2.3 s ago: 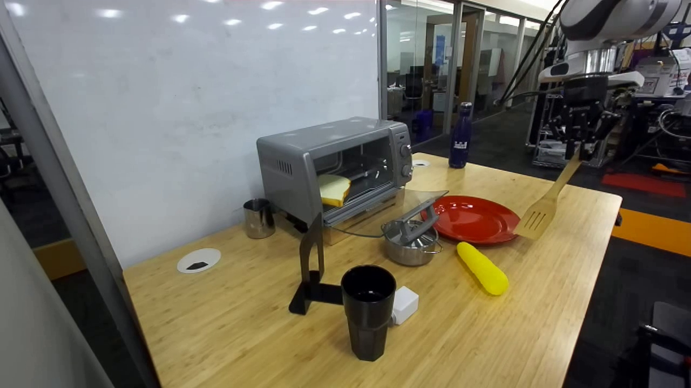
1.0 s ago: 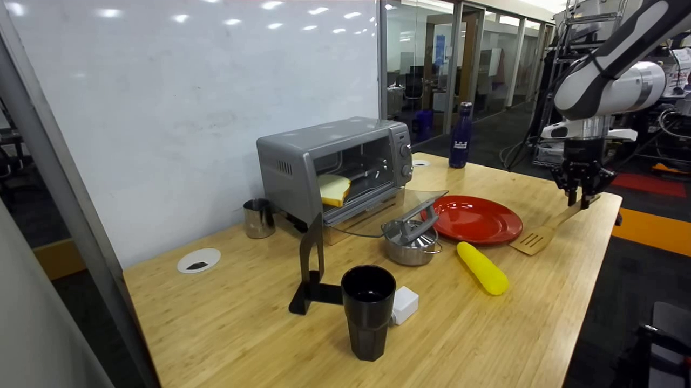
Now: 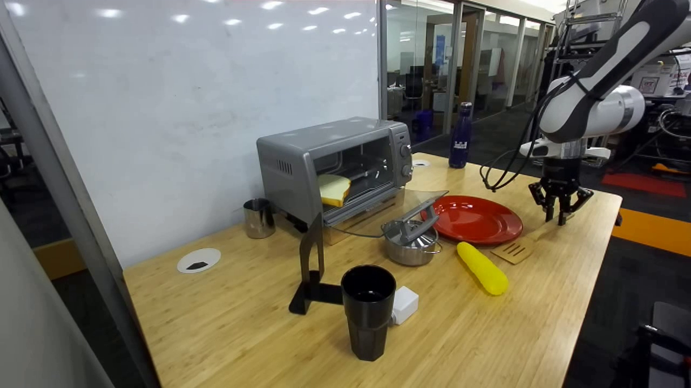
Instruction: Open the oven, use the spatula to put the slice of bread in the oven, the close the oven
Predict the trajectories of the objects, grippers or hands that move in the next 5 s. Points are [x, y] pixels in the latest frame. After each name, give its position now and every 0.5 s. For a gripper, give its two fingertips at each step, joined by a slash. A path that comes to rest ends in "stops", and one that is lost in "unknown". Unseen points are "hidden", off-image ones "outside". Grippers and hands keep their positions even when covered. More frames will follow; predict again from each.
gripper: [550, 221]/[561, 223] [545, 224]/[567, 229] [542, 200]/[582, 209] [552, 164]/[597, 173] [535, 157]/[580, 168] [531, 158]/[575, 169] [530, 158]/[574, 170] [505, 159]/[536, 180] [477, 169]/[502, 195] [465, 172]/[491, 200] [468, 167]/[492, 196]

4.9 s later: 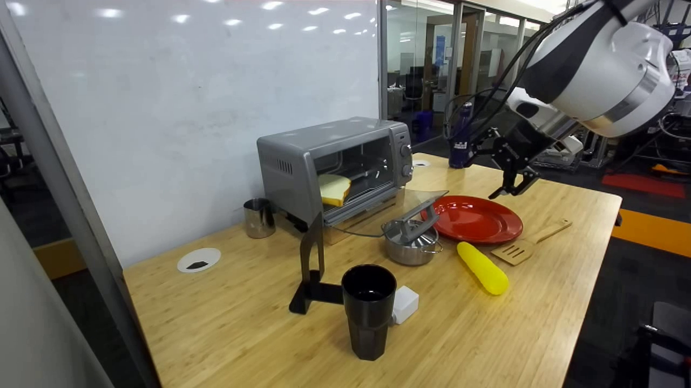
glass toaster oven door: [390, 212] [390, 212] [390, 212] [390, 212] [390, 212] [390, 212] [390, 212] [389, 212] [384, 203] [377, 193] [372, 187]
gripper: [468, 168]/[492, 196] [465, 163]/[488, 192] [461, 169]/[484, 197] [464, 198]/[492, 224] [464, 216]/[494, 241] [455, 216]/[485, 241] [446, 210]/[473, 234] [444, 210]/[471, 234] [438, 202]/[465, 226] [420, 177]/[447, 203] [424, 162]/[449, 188]

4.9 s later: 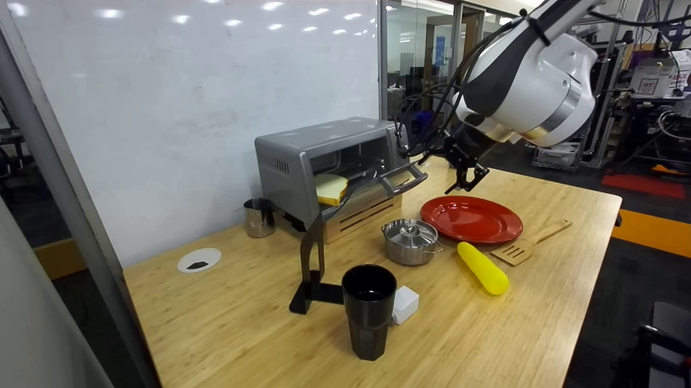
glass toaster oven door: [373, 188] [370, 185] [367, 183] [366, 183] [374, 194] [382, 206] [387, 212] stops
gripper: [422, 165]/[447, 191] [427, 157]/[451, 183] [421, 151]/[443, 176] [415, 157]/[437, 181] [415, 158]/[435, 182] [407, 131]/[424, 156] [407, 148]/[425, 175] [431, 180]/[455, 207] [450, 194]/[475, 223] [464, 211]/[492, 240] [469, 214]/[497, 242]

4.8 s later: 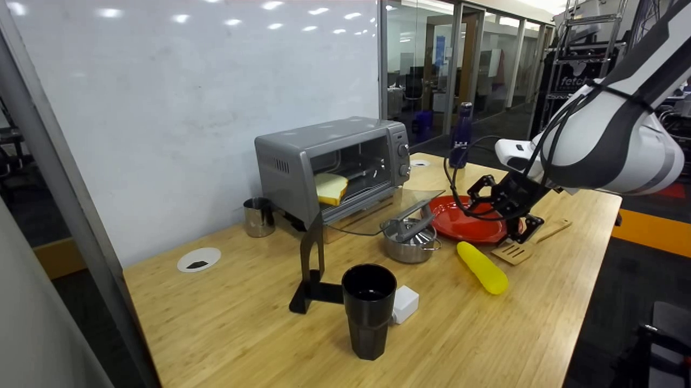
glass toaster oven door: [387, 212] [387, 212] [387, 212] [386, 212] [386, 212] [385, 211] [379, 200] [372, 190] [370, 186] [369, 186] [364, 182]
gripper: [468, 214]/[496, 242] [469, 213]/[498, 240] [462, 206]/[488, 233] [450, 205]/[475, 231] [440, 199]/[463, 225] [439, 197]/[462, 223] [430, 181]/[453, 206] [419, 163]/[441, 189] [420, 161]/[441, 187] [421, 162]/[442, 188] [413, 161]/[433, 186]

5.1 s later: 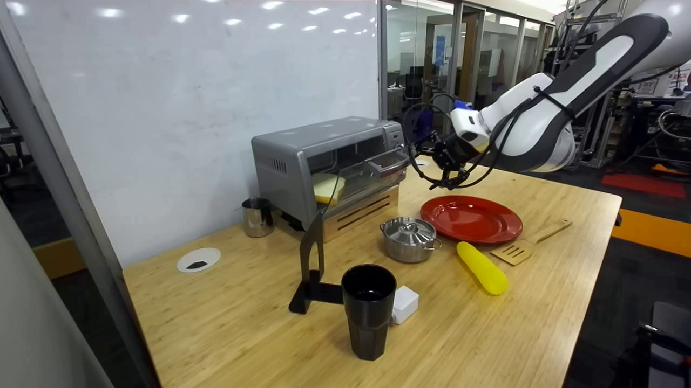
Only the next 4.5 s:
glass toaster oven door: [362, 180] [355, 174] [350, 170] stops
gripper: [410, 161]/[430, 186] [395, 160]/[414, 185] [392, 163]/[410, 186] [389, 170]/[407, 193] [406, 197]/[432, 221] [428, 211]/[464, 233] [433, 196]/[461, 220] [442, 185]/[464, 209] [469, 135]/[490, 158] [523, 124]/[545, 142]

